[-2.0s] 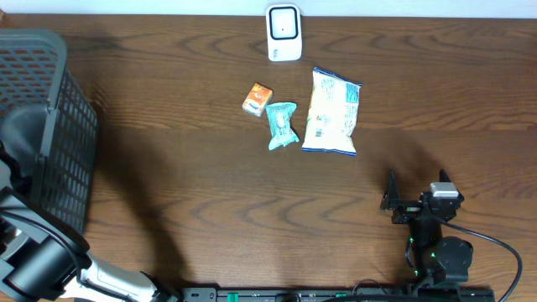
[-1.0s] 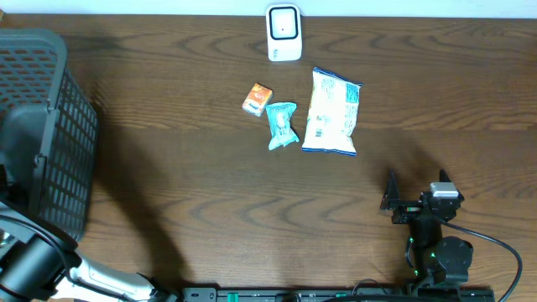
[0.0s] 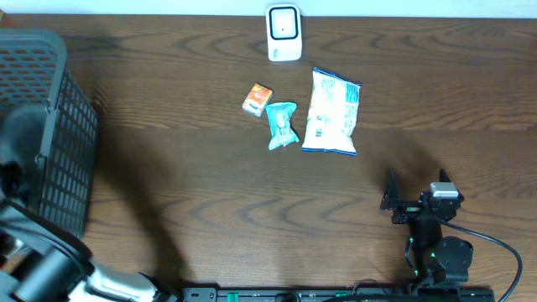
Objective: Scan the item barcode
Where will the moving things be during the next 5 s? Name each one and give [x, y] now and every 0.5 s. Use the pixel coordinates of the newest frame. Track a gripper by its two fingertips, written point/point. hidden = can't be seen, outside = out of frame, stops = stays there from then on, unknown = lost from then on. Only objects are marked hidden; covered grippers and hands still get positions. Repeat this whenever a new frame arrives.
small teal tissue pack: hidden [2, 99] [126, 80] [227, 64] [273, 65] [290, 82] [294, 86] stops
left gripper: [3, 168]/[17, 173] [2, 102]/[10, 111] [125, 77]/[126, 86] [228, 59]/[225, 68] [278, 60]/[276, 70] [300, 76]/[296, 84] [219, 99]/[220, 106] [113, 122]/[119, 130] [7, 146]/[18, 154] [8, 146]/[21, 154] [10, 147]/[23, 153]

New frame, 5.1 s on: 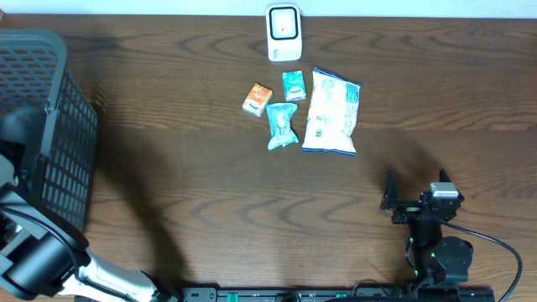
dark green box with white ring: hidden hidden hidden hidden hidden [147, 30] [243, 101] [245, 129] stops
left gripper: [10, 147]/[23, 153] [18, 159]/[27, 171] [18, 166]/[25, 176] [12, 155]/[24, 164] outside [156, 35]/[159, 45] [253, 96]/[251, 106] [255, 122]/[250, 131] [232, 100]/[229, 107] [185, 103]/[181, 107] [185, 104]/[182, 108]

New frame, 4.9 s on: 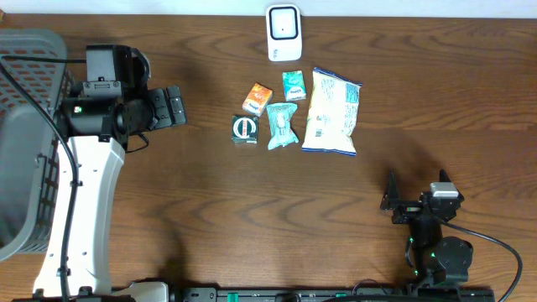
white and yellow snack bag: [332, 112] [332, 112] [332, 112] [332, 112] [332, 112] [332, 112] [332, 112] [332, 112] [332, 112] [334, 110] [346, 104]
right gripper: [392, 170]/[442, 169] [392, 170]/[442, 169] [392, 170]/[442, 169] [391, 171]/[441, 169] [386, 191]/[447, 164] [422, 105]/[501, 77] [362, 90]/[370, 80] [346, 95]/[340, 90] [340, 105]/[335, 101] [339, 108]/[334, 104] [357, 82]/[352, 75]

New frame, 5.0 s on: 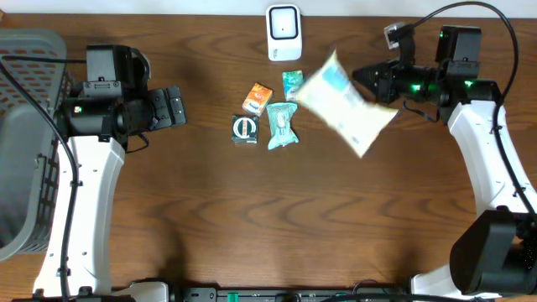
white and yellow snack bag: [346, 104] [346, 112] [347, 120] [346, 125] [345, 126] [342, 119] [338, 97] [319, 66] [308, 46] [326, 58] [372, 88]
right gripper: [357, 82]/[352, 75] [351, 99]/[347, 94] [346, 117]/[342, 113] [350, 118]/[346, 115] [350, 113]/[347, 107] [340, 112]/[336, 108] [330, 96]/[327, 94] [312, 67]/[308, 63] [300, 49]/[296, 45] [315, 62]/[313, 59] [354, 95]/[358, 94]

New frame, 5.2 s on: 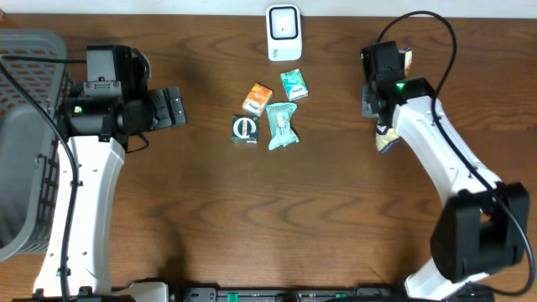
white and yellow snack bag: [391, 101] [363, 128] [352, 134] [351, 134] [342, 115] [315, 35] [284, 6] [313, 10] [453, 38] [499, 77] [503, 75]
right gripper: [370, 107]/[377, 107] [340, 131]/[348, 128] [315, 119]/[327, 113] [347, 120]/[347, 106] [341, 115]/[340, 105] [319, 46]/[318, 38] [292, 30]/[291, 22] [320, 34]/[320, 25] [453, 50]/[453, 40] [428, 69]/[426, 61] [331, 83]/[327, 75]

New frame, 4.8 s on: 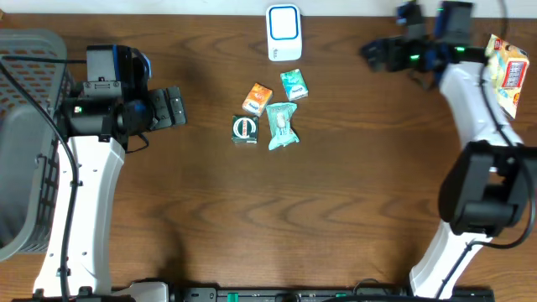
mint green wipes packet: [282, 126] [282, 126] [282, 126] [289, 122] [299, 116] [340, 138] [347, 144] [350, 147] [350, 147] [339, 144] [302, 140]
right gripper: [365, 59]/[361, 51] [281, 120]/[276, 111] [277, 130]/[272, 123] [285, 132]/[281, 126] [313, 130]/[316, 124] [319, 144]/[325, 137] [289, 146]/[298, 135] [319, 147]/[331, 138] [332, 152]/[343, 143] [322, 149]/[332, 143] [297, 142]/[296, 138]

